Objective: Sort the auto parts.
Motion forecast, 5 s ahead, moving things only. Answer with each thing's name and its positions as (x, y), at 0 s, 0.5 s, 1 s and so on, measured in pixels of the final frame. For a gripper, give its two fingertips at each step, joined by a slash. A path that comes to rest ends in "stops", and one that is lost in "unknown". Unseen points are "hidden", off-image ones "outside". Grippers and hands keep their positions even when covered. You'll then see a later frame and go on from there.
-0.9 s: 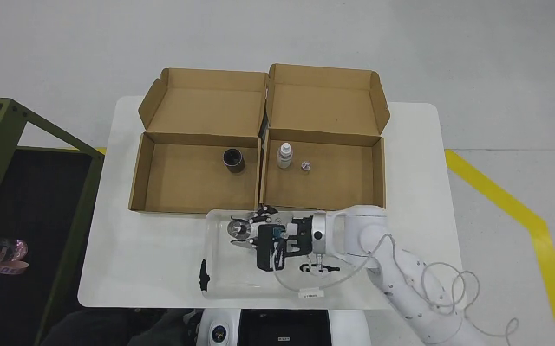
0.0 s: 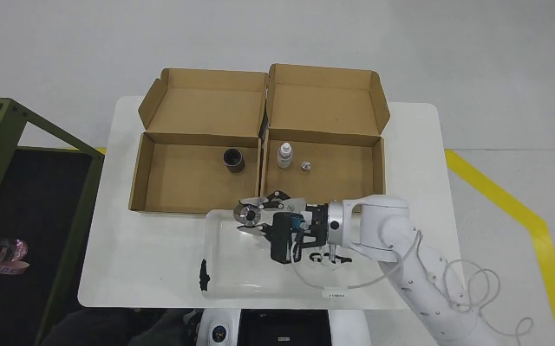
silver metal cylindrical part: (247, 214) (239, 199) (231, 183) hidden hidden hidden hidden hidden (229, 186) stops
robot's right gripper: (239, 224)/(241, 203) (227, 206)/(229, 187) (222, 193)/(223, 176) (219, 190)/(219, 174) (219, 194)/(219, 179) (221, 193)/(222, 178) (213, 194)/(214, 173) (204, 188)/(207, 161) (245, 203)/(258, 159) (296, 198)/(322, 154) (352, 192)/(392, 156)

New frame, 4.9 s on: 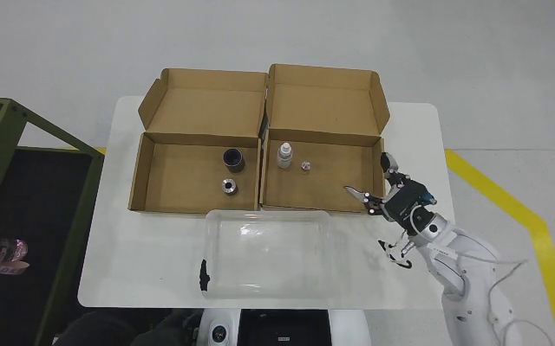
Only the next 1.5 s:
robot's right gripper: (344, 190)/(382, 154) (371, 200)/(422, 163) (383, 202)/(435, 168) (383, 202)/(434, 168)

